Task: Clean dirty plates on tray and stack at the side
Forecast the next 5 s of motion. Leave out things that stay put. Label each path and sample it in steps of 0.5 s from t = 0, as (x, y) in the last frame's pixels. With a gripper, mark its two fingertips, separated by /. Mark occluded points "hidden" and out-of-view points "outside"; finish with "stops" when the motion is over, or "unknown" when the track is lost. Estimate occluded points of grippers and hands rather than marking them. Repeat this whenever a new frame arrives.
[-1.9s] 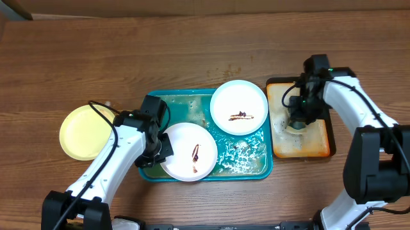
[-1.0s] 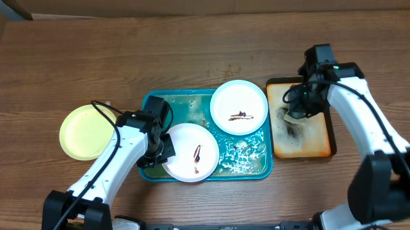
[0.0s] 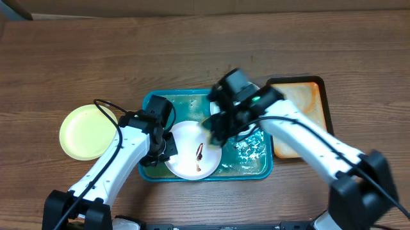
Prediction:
pale pink plate: (193, 150) (193, 149) (192, 147) (192, 147) (193, 146) (193, 146) (193, 146) (193, 146) (193, 146) (193, 146) (182, 142)
yellow and green sponge: (210, 128) (204, 139) (197, 150) (201, 148) (208, 137) (208, 136) (200, 150) (198, 155) (208, 145) (219, 138) (250, 131)
robot's right gripper: (214, 133)/(214, 133) (196, 149)/(196, 149) (197, 151)/(197, 151) (204, 146)/(205, 146) (209, 137)/(209, 137) (211, 124)/(211, 124) (197, 147)/(197, 147) (200, 153)/(200, 153) (213, 131)/(213, 131) (217, 126)/(217, 126) (258, 118)/(258, 118)

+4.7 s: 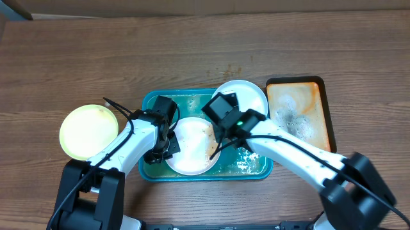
pale pink plate: (193, 146) (174, 140) (165, 138) (169, 144) (174, 150) (175, 154) (174, 155) (174, 155) (176, 152) (178, 150) (179, 150)
yellow and green sponge: (224, 135) (267, 128) (292, 123) (290, 124) (287, 124) (286, 124) (286, 124) (286, 124) (286, 124) (267, 123) (228, 128)
robot's left gripper: (165, 157)/(165, 157) (150, 161)/(150, 161) (137, 145)/(137, 145) (145, 141)/(145, 141) (154, 141)/(154, 141) (155, 141)/(155, 141) (155, 142)/(155, 142) (152, 148)/(152, 148) (151, 151)/(151, 151) (149, 155)/(150, 155) (153, 153)/(153, 153)
robot's right gripper: (229, 126)/(229, 126) (281, 116)/(281, 116) (295, 118)/(295, 118) (294, 119)/(294, 119) (289, 120)/(289, 120) (288, 120)/(288, 120) (288, 121)/(288, 121) (288, 121)/(288, 121) (288, 121)/(288, 121) (275, 121)/(276, 121) (220, 130)/(220, 130)

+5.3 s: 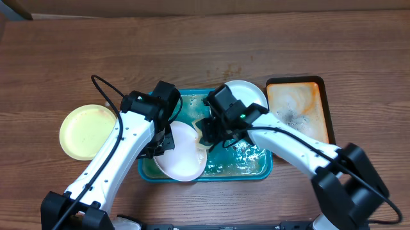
pale pink plate: (179, 151) (179, 151) (179, 151) (179, 151) (178, 149) (175, 144) (171, 137) (171, 106) (173, 92) (174, 92) (158, 107)
yellow and green sponge: (204, 134) (209, 140) (212, 142) (208, 139) (214, 135) (234, 128) (256, 122) (289, 118) (296, 119) stops
robot's left gripper: (153, 153)/(153, 153) (153, 153)/(153, 153) (153, 153)/(153, 153) (153, 153)/(153, 153) (153, 153)/(153, 153) (153, 153)/(153, 153) (145, 136)/(145, 136) (144, 109)/(144, 109) (159, 94)/(159, 94) (156, 91)/(156, 91) (131, 107)/(131, 107)
robot's right gripper: (207, 133)/(207, 133) (208, 139)/(208, 139) (219, 138)/(219, 138) (208, 128)/(208, 128) (207, 138)/(207, 138) (213, 132)/(213, 132) (262, 118)/(262, 118) (298, 111)/(299, 111) stops

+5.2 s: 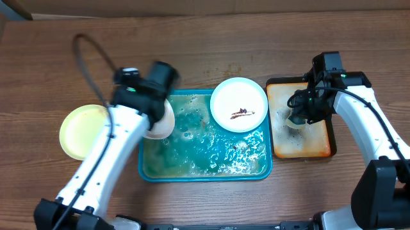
pale pink plate: (150, 114) (109, 117) (99, 124) (88, 131) stops
yellow and green sponge: (296, 121) (296, 122) (296, 123) (295, 123) (287, 125) (287, 128) (287, 127) (288, 127) (293, 128) stops
robot's left gripper: (121, 112)/(121, 112) (77, 131)/(77, 131) (60, 145)/(60, 145) (71, 139)/(77, 131) (145, 103)/(159, 99) (190, 83)/(208, 86) (195, 90)/(213, 92) (195, 90)/(213, 93) (195, 90)/(214, 92) (202, 86)/(220, 89) (212, 75)/(227, 78)
robot's right gripper: (299, 114)/(299, 114) (299, 115)/(299, 115) (299, 115)/(299, 115) (299, 116)/(299, 116) (300, 110)/(300, 110) (293, 114)/(302, 117) (287, 120)/(294, 123) (292, 125)/(292, 125) (299, 116)/(299, 116) (298, 125)/(298, 125) (298, 127)/(298, 127)

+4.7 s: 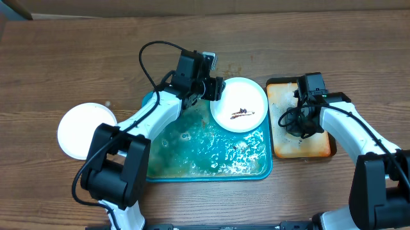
white plate: (239, 105) (239, 105) (239, 105) (226, 122) (208, 138) (208, 130) (213, 130) stops
yellow and green sponge: (295, 130) (295, 131) (295, 132) (294, 131) (292, 130) (291, 128) (251, 111) (213, 131) (213, 134) (221, 132) (235, 123)
robot's left gripper: (208, 82)/(225, 85) (213, 81)/(228, 85) (216, 94)/(218, 94) (199, 109)/(199, 109) (179, 138)/(179, 138) (180, 128)/(180, 128) (184, 132)/(184, 132) (185, 132)/(185, 132) (185, 132)/(185, 132) (184, 139)/(185, 139) (185, 139)/(185, 139)
robot's right gripper: (298, 126)/(298, 126) (298, 127)/(298, 127) (298, 127)/(298, 127) (298, 128)/(298, 128) (293, 129)/(293, 129) (291, 123)/(292, 123) (254, 113)/(255, 113) (219, 132)/(219, 132) (215, 138)/(215, 138) (224, 134)/(224, 134) (237, 118)/(237, 118)

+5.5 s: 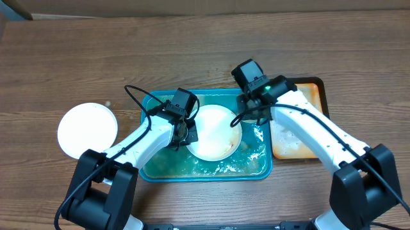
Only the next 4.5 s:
white plate: (214, 133) (213, 134) (213, 134) (213, 134) (213, 135) (199, 132) (180, 122) (175, 113) (178, 107) (180, 107)
yellow and green sponge: (249, 113) (243, 108) (227, 128) (231, 122) (244, 109) (283, 108) (288, 124) stops
robot's left gripper: (185, 140)/(185, 140) (184, 141)/(184, 141) (184, 141)/(184, 141) (184, 141)/(184, 141) (184, 142)/(184, 142) (174, 144)/(174, 144) (143, 123)/(144, 123) (151, 116)/(151, 116) (165, 106)/(165, 106) (163, 105)/(163, 105)
robot's right gripper: (254, 109)/(254, 109) (247, 111)/(247, 111) (233, 135)/(233, 135) (235, 122)/(235, 122) (248, 108)/(248, 108) (294, 106)/(295, 106) (291, 124)/(291, 124) stops

